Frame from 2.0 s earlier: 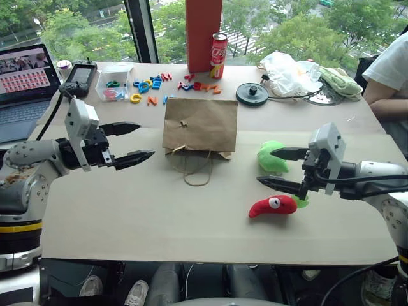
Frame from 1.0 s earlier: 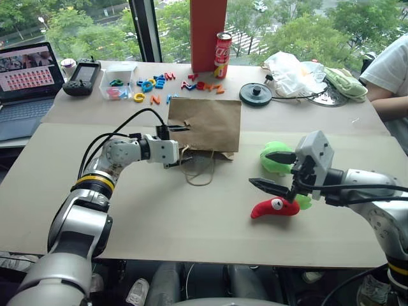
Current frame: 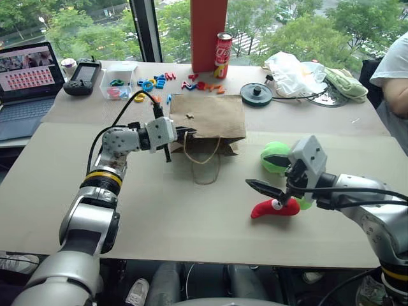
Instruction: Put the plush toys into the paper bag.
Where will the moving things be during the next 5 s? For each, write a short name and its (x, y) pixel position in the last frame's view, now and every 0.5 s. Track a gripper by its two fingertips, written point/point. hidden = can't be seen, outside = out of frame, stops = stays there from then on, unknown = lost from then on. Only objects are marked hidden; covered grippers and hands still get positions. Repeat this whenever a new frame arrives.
brown paper bag: (206, 126) (207, 129) (209, 131) (212, 135) (209, 134) (210, 131) stops
green plush toy: (275, 157) (275, 157) (275, 157) (275, 157) (275, 157) (275, 157) hidden (275, 157) (275, 154) (256, 133) (229, 141)
left gripper: (196, 130)/(196, 132) (198, 128)/(198, 130) (201, 123)/(201, 126) (204, 112)/(205, 115) (200, 102)/(200, 105) (197, 108)/(197, 111) (196, 112)/(196, 115) (197, 112)/(197, 114) (197, 112)/(197, 114) (197, 105)/(198, 108) (202, 103)/(203, 106)
right gripper: (263, 158)/(245, 180) (244, 150)/(224, 166) (231, 146)/(221, 155) (219, 149)/(215, 154) (216, 154)/(213, 157) (219, 146)/(216, 149) (252, 143)/(246, 147) (278, 150)/(261, 156) (272, 150)/(265, 153) (256, 140)/(251, 145) (231, 145)/(228, 149)

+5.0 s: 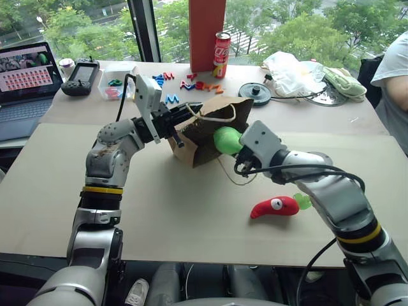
green plush toy: (229, 141) (217, 130) (215, 131) (212, 132) (210, 133) (210, 133) (210, 133) hidden (213, 132) stops
red chili plush toy: (279, 206) (279, 206) (279, 206) (279, 206) (278, 204) (267, 185) (225, 153) (201, 143) stops
left gripper: (202, 103)/(203, 106) (209, 110)/(210, 113) (210, 114)/(210, 117) (203, 119)/(203, 122) (204, 120)/(204, 123) (204, 119)/(204, 122) (207, 117)/(207, 119) stops
right gripper: (231, 145)/(228, 149) (214, 137)/(211, 142) (214, 124)/(194, 142) (276, 156)/(260, 180) (283, 196)/(278, 207) (274, 185)/(270, 191) (230, 151)/(227, 156) (202, 140)/(200, 148) (215, 142)/(209, 156) (229, 170)/(217, 182) (220, 174)/(213, 182)

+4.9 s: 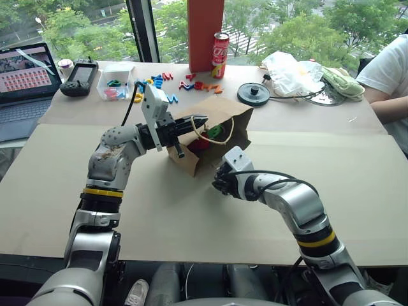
red chili plush toy: (201, 143) (201, 143) (211, 141) (217, 144) (217, 145) (217, 145) (217, 145) (214, 144) hidden hidden hidden
left gripper: (208, 117)/(208, 119) (208, 117)/(208, 119) (202, 109)/(203, 112) (195, 111)/(197, 115) (183, 116)/(191, 123) (171, 121)/(186, 132) (181, 141)/(193, 157) (188, 146)/(201, 167) (193, 150)/(207, 172) (196, 149)/(212, 167) (198, 146)/(206, 154)
right gripper: (220, 175)/(212, 184) (219, 170)/(217, 173) (229, 142)/(226, 145) (234, 131)/(230, 135) (246, 116)/(231, 131) (259, 102)/(233, 126) (236, 152)/(230, 158) (220, 150)/(218, 152) (210, 143)/(208, 145) stops

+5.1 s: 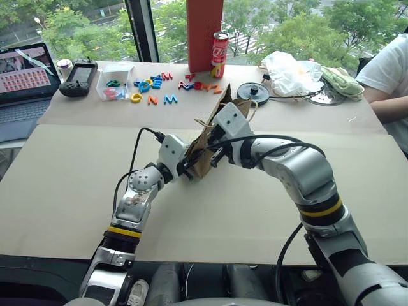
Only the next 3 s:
brown paper bag: (215, 133) (208, 128) (201, 120) (208, 176) stops
left gripper: (199, 145)/(204, 151) (191, 140)/(194, 143) (181, 132)/(184, 134) (181, 170)/(183, 173) (175, 168)/(182, 194) (159, 146)/(163, 169) (143, 124)/(144, 143)
right gripper: (209, 140)/(207, 142) (238, 135)/(236, 137) (272, 131)/(271, 133) (271, 136)/(270, 138) (267, 147)/(266, 149) stops

